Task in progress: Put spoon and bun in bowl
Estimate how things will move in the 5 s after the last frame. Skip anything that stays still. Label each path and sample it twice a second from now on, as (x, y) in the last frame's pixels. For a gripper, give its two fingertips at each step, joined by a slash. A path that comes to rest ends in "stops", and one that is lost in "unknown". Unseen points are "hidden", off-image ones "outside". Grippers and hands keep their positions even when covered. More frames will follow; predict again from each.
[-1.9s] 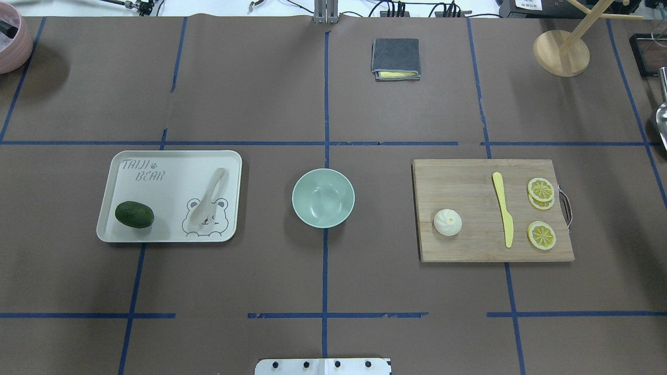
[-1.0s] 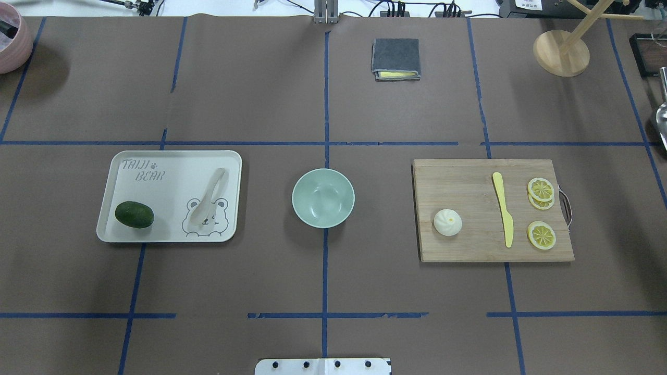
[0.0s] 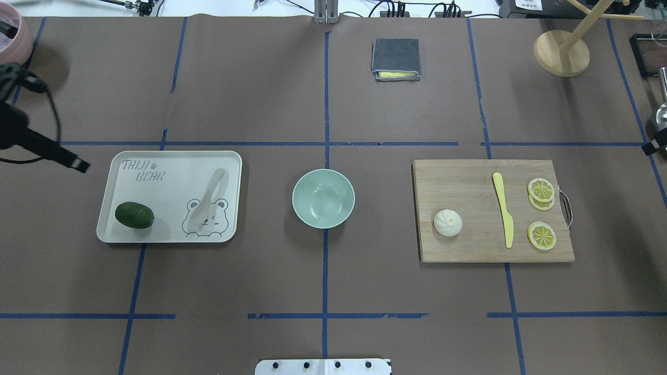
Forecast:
white ceramic spoon: (206, 199) (206, 199) (206, 199) (206, 199) (206, 199) (208, 196) (226, 193) (265, 191) (303, 190) (326, 190) (326, 192)
robot's left gripper: (61, 155)/(87, 169) (178, 169)/(209, 182) (193, 166)/(225, 180) (197, 172)/(227, 185) (209, 178)/(222, 184) (214, 179)/(220, 182) (229, 171)/(235, 173) (278, 161)/(285, 163) (329, 168)/(335, 170) (330, 166)/(337, 168) (304, 136)/(340, 146)
robot's right gripper: (647, 150)/outside (637, 152)/outside (636, 153)/(666, 145) (634, 155)/(664, 146) (633, 157)/(663, 148) (632, 157)/(662, 149) (625, 152)/(654, 144) (588, 151)/(617, 146) (558, 166)/(585, 162) (508, 190)/(538, 191) (457, 206)/(490, 210)

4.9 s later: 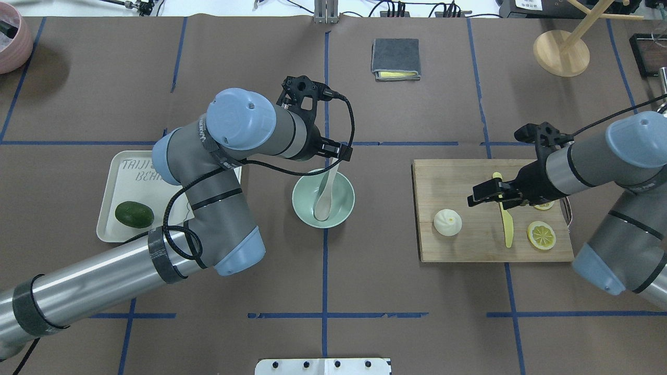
white steamed bun: (447, 222) (447, 222) (447, 222) (447, 222) (447, 222) (447, 221) (448, 217) (425, 205) (382, 192) (329, 193) (321, 199)
robot's left gripper: (312, 144)/(343, 153) (292, 129)/(329, 139) (285, 131)/(322, 140) (285, 131)/(321, 140) (275, 129)/(311, 140) (268, 126)/(304, 139) (252, 115)/(288, 128) (204, 106)/(238, 126) (136, 109)/(171, 128) (77, 91)/(116, 112) (74, 90)/(112, 111)
robot's right gripper: (470, 202)/(502, 205) (436, 220)/(473, 223) (435, 230)/(474, 231) (437, 238)/(474, 238) (439, 236)/(475, 236) (441, 234)/(469, 233) (452, 231)/(455, 231) (442, 220)/(445, 220) (383, 200)/(384, 200) (338, 202)/(340, 202) (314, 202)/(320, 202)

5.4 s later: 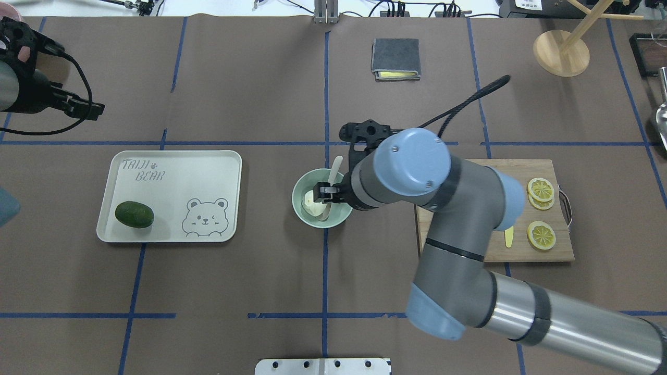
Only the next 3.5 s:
robot's left gripper: (59, 88)/(99, 108) outside/(22, 99) outside outside outside outside outside outside
robot's right gripper: (328, 198)/(360, 199) (450, 159)/(489, 156) (586, 122)/(623, 118) (665, 135)/outside outside outside outside outside

